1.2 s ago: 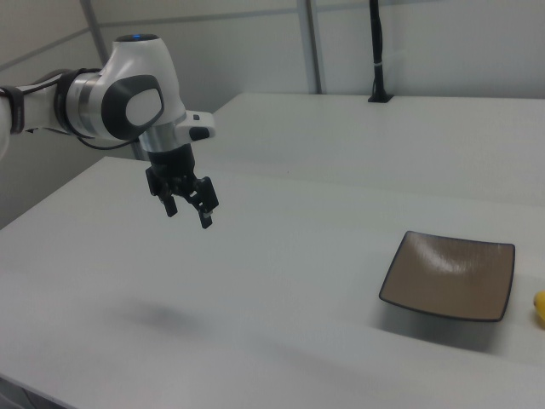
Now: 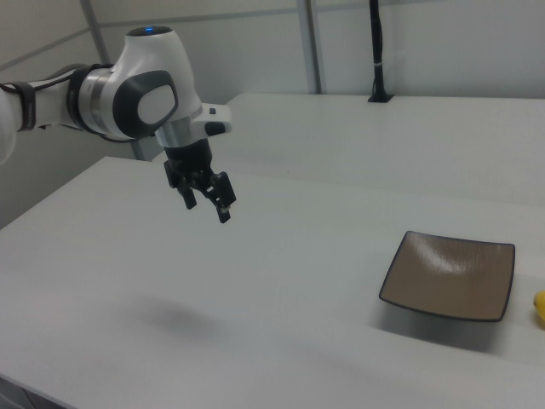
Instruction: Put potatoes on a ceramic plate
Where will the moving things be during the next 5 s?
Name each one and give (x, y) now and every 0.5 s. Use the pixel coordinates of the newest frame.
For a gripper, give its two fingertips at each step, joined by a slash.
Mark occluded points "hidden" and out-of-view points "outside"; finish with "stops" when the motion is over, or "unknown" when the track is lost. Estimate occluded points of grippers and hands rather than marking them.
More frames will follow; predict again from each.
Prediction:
gripper: (226, 220)/(195, 208) (263, 207)/(239, 188) (357, 217)/(341, 186) (443, 247)/(432, 206) (514, 282)/(502, 237) outside/(534, 254) outside/(537, 269) outside outside outside outside

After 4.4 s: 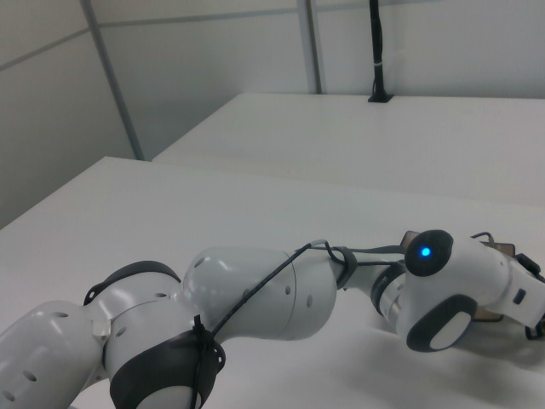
yellow potato: hidden hidden (543, 291) (510, 286) (470, 282) (446, 278) stops
gripper: outside outside outside (500, 280)/(491, 250) (459, 283)/(446, 247) (440, 287)/(424, 252) (340, 265)/(313, 245) (257, 258)/(229, 245) (221, 224)/(192, 213) (219, 221)/(187, 210) (217, 224)/(186, 212)

